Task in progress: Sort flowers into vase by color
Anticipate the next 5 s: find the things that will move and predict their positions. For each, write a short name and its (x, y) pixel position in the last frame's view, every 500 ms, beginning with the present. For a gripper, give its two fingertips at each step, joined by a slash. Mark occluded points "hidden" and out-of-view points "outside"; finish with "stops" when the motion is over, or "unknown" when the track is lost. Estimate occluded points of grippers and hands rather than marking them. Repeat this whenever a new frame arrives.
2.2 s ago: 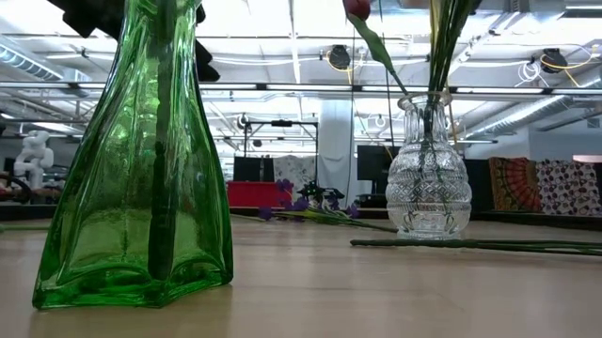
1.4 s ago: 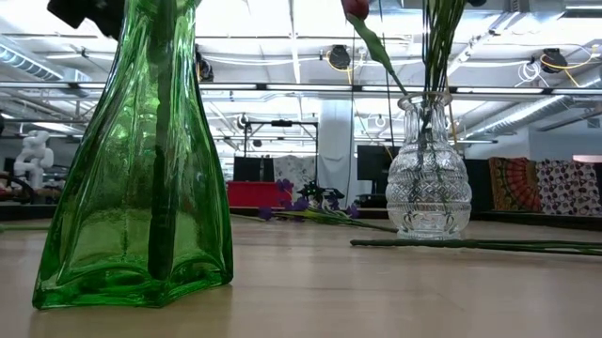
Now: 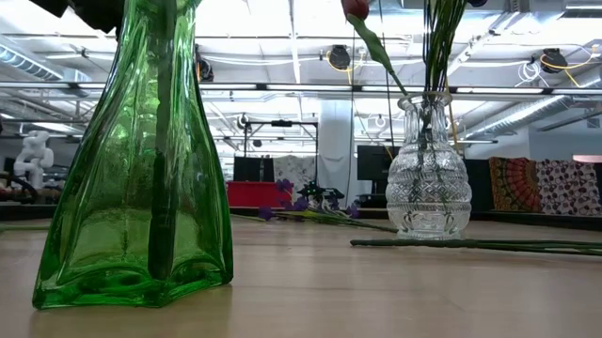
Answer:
robot's left gripper: (166, 35)/(143, 7) (166, 34)/(142, 7) (167, 34)/(142, 6) (166, 34)/(142, 5) (166, 34)/(142, 5) (166, 35)/(143, 6) (166, 36)/(143, 7) (149, 45)/(124, 15) (135, 59)/(111, 30) (93, 131)/(85, 113) (46, 151)/(46, 138)

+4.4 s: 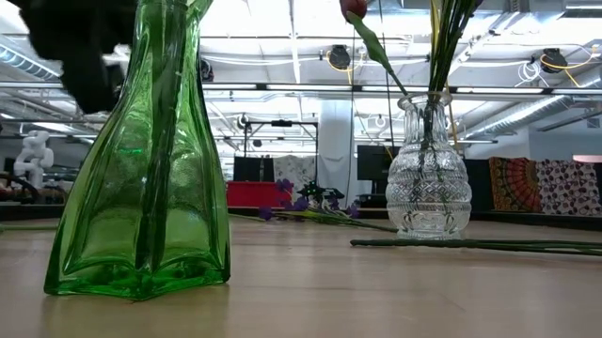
red tulip: (56, 227) (56, 227) (56, 227) (56, 227) (56, 227) (56, 227) (56, 227) (56, 227) (56, 226) (82, 209) (145, 172)
robot's left gripper: (112, 111)/(100, 89) (45, 151)/(43, 138) (16, 180)/(13, 174) outside outside (62, 172)/(14, 172) (43, 188)/(8, 190) (6, 207)/outside outside (23, 218)/(21, 218) (112, 182)/(111, 182)

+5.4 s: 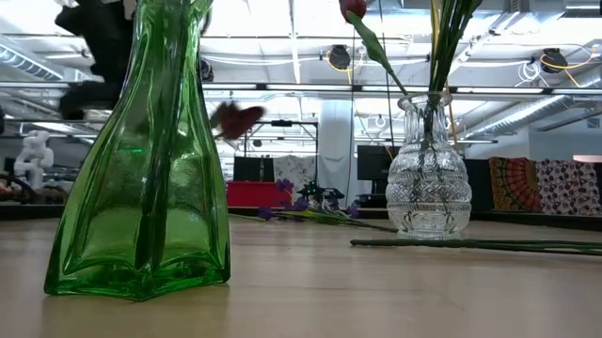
red tulip: (196, 143) (261, 79) (326, 15) (388, 11) (396, 24) (391, 39) (388, 51) (388, 57) (387, 60) stops
robot's left gripper: (169, 168)/(169, 168) (286, 53)/(286, 53) outside outside outside outside (386, 6)/outside (383, 26)/(390, 10) (352, 21)/(355, 6) (328, 32)/(329, 18) (272, 40)/(271, 38)

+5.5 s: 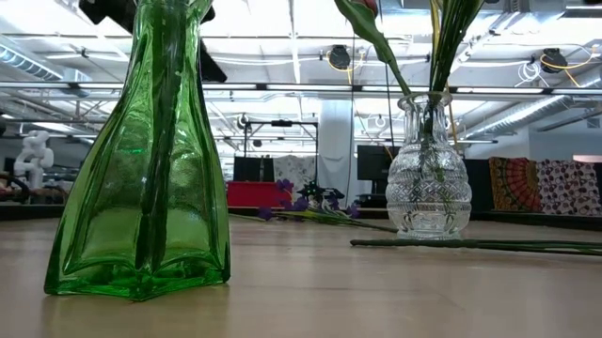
white flower bunch: (527, 246) (527, 246) (527, 246) (555, 225) (582, 203) (564, 189) (566, 207) (566, 216) (566, 216) (566, 217) (562, 221)

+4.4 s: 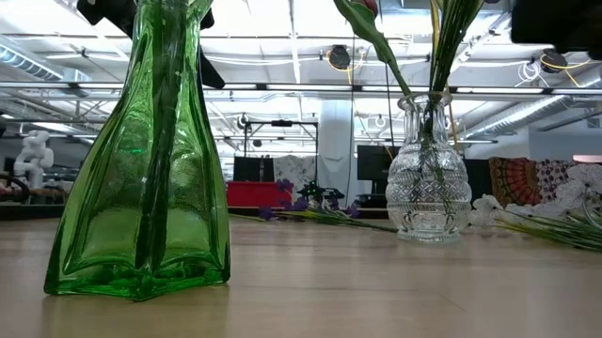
green glass vase: (145, 155) (145, 155) (145, 155) (145, 155) (145, 155) (145, 155) (145, 155) (145, 155) (145, 155) (155, 154) (172, 151)
white flower bunch: (566, 216) (563, 220) (560, 218) (563, 188) hidden hidden hidden hidden (173, 84) (180, 83) (191, 81)
flower with thick dark green stem: (164, 127) (164, 127) (164, 127) (164, 127) (164, 127) (164, 127) (164, 127) (164, 127) (164, 127) (173, 125) (188, 123)
robot's left gripper: (221, 86)/(221, 85) (220, 86)/(220, 86) (221, 86)/(220, 86) (220, 83)/(220, 83) (220, 84)/(219, 83) (213, 72)/(213, 72) (203, 58)/(202, 58) (156, 30)/(156, 30) (135, 18)/(134, 18) (132, 14)/(132, 14) (132, 14)/(132, 13)

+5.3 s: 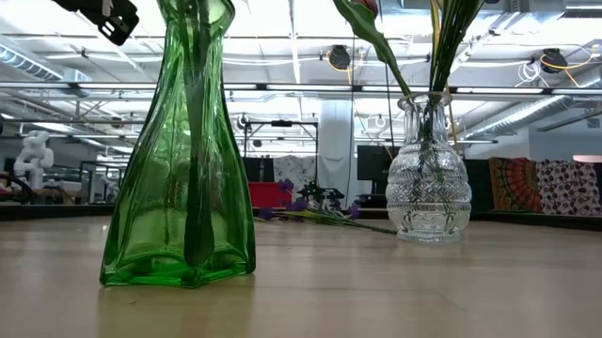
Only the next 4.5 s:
green glass vase: (182, 150) (188, 151) (205, 148) stops
white flower bunch: (198, 80) (201, 80) (216, 70) stops
flower with thick dark green stem: (197, 122) (202, 122) (224, 117) stops
robot's left gripper: (133, 14)/(132, 13) (133, 14)/(132, 13) (133, 14)/(132, 14) (133, 14)/(132, 14) (133, 14)/(132, 14) (140, 22)/(140, 22) (167, 68)/(170, 61) (175, 105)/(188, 95) (156, 148)/(175, 144) (171, 181)/(190, 177)
robot's right gripper: outside outside outside outside outside outside outside outside (600, 137)/(600, 137) outside

